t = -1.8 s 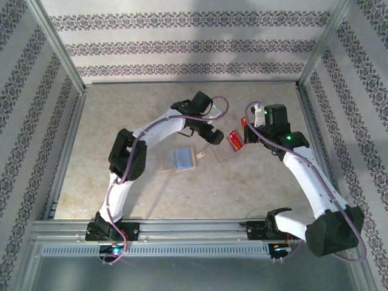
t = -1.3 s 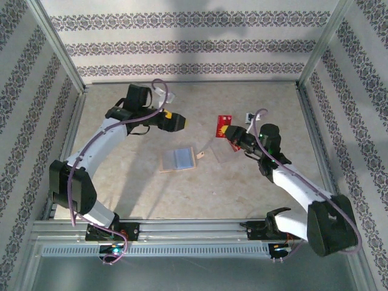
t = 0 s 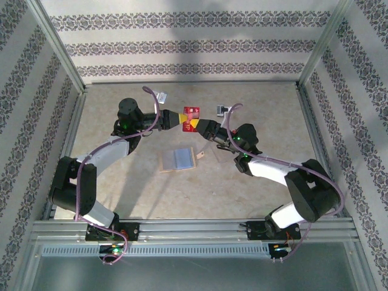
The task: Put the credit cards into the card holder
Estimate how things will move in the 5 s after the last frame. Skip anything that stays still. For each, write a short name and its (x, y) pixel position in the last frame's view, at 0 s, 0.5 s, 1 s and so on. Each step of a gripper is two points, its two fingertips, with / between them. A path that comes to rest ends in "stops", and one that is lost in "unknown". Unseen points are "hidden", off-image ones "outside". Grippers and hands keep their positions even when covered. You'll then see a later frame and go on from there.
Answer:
red VIP credit card: (191, 119) (191, 121) (193, 126) (188, 142) (181, 156) (181, 158) stops
robot's left gripper: (187, 118)/(187, 118) (187, 119)/(187, 119) (175, 117)/(176, 117) (159, 140)/(159, 140) (157, 152)/(158, 152) (163, 159)/(163, 159) stops
robot's right gripper: (192, 121)/(192, 122) (195, 123)/(195, 123) (200, 124)/(200, 124) (190, 145)/(190, 145) (183, 157)/(183, 157) (184, 158)/(184, 158) stops

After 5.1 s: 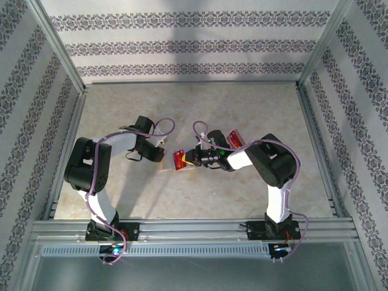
red VIP credit card: (179, 160) (178, 159) (177, 157) (175, 156) (174, 157) (173, 158) (171, 158) (170, 159) (169, 158) stops
robot's left gripper: (162, 159)/(162, 159) (162, 159)/(162, 159) (162, 159)/(162, 159) (162, 159)/(162, 159) (162, 159)/(162, 159) (162, 159)/(162, 159) (162, 159)/(162, 159) (161, 159)/(161, 159) (161, 159)/(161, 159) (156, 152)/(156, 152) (156, 159)/(156, 159)
robot's right gripper: (183, 160)/(183, 160) (181, 159)/(181, 159) (180, 157)/(180, 157) (179, 157)/(179, 157) (177, 157)/(177, 157) (177, 158)/(179, 159) (175, 159)/(177, 160) (175, 161)/(177, 161) (174, 160)/(176, 161) stops

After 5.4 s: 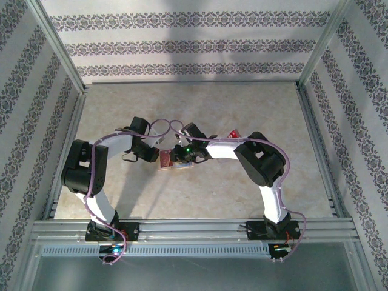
robot's left gripper: (156, 159)/(156, 159) (156, 159)/(157, 159) (156, 159)/(156, 159) (164, 142)/(164, 142) (173, 149)/(173, 149) (175, 151)/(175, 151) (173, 153)/(173, 153) stops
robot's right gripper: (170, 160)/(173, 161) (172, 161)/(177, 161) (180, 156)/(185, 156) (182, 161)/(186, 161) (181, 160)/(184, 161) (181, 161)/(184, 161) (184, 158)/(188, 159) (182, 159)/(186, 160) (180, 160)/(184, 160) (180, 161)/(184, 162) (175, 159)/(179, 160)

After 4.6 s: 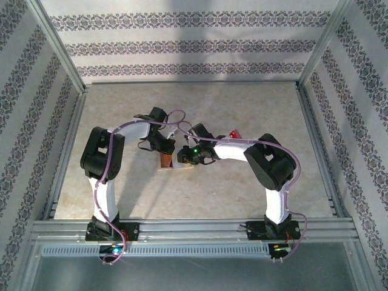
robot's left gripper: (172, 154)/(172, 154) (169, 149)/(169, 149) (165, 146)/(165, 146) (173, 148)/(173, 148) (173, 151)/(173, 151) (173, 151)/(173, 151) (174, 151)/(174, 151) (174, 150)/(174, 150) (171, 156)/(172, 156) stops
robot's right gripper: (178, 161)/(182, 162) (174, 158)/(178, 159) (172, 159)/(176, 160) (170, 159)/(173, 160) (181, 155)/(185, 156) (182, 160)/(186, 162) (180, 160)/(184, 162) (180, 160)/(184, 161) (180, 160)/(184, 161) (181, 159)/(184, 161) (177, 159)/(180, 160)

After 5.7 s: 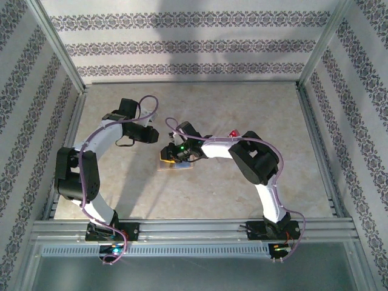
robot's left gripper: (154, 138)/(158, 139) (153, 144)/(157, 145) (175, 131)/(175, 131) (216, 138)/(216, 138) (223, 149)/(223, 149) stops
robot's right gripper: (161, 158)/(165, 160) (170, 147)/(175, 148) (221, 132)/(235, 130) (239, 135)/(254, 133) (240, 138)/(253, 137) (238, 138)/(251, 137) (238, 137)/(252, 135) (236, 143)/(249, 142) (239, 141)/(251, 140) (241, 140)/(250, 139) (242, 139)/(245, 139)

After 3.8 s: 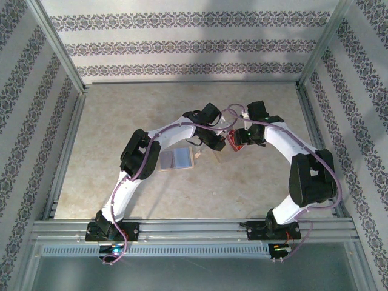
red VIP credit card: (236, 139) (236, 139) (236, 139) (236, 139) (236, 138) (234, 136) (230, 129) (225, 123) (210, 118) (196, 117) (195, 118)
robot's left gripper: (222, 149)/(222, 149) (222, 149)/(222, 150) (222, 149)/(222, 150) (222, 149)/(222, 150) (222, 150)/(222, 150) (222, 149)/(222, 150) (219, 149)/(222, 151) (201, 135)/(208, 142) (174, 119)/(179, 120) (183, 116)/(184, 120) (190, 124)/(190, 124)
robot's right gripper: (238, 141)/(251, 139) (239, 141)/(250, 140) (242, 139)/(248, 138) (242, 139)/(243, 139) (242, 138)/(242, 138) (241, 138)/(241, 138) (247, 132)/(247, 132) (239, 126)/(240, 126) (213, 124)/(213, 124) (204, 123)/(204, 123) (203, 124)/(203, 124)

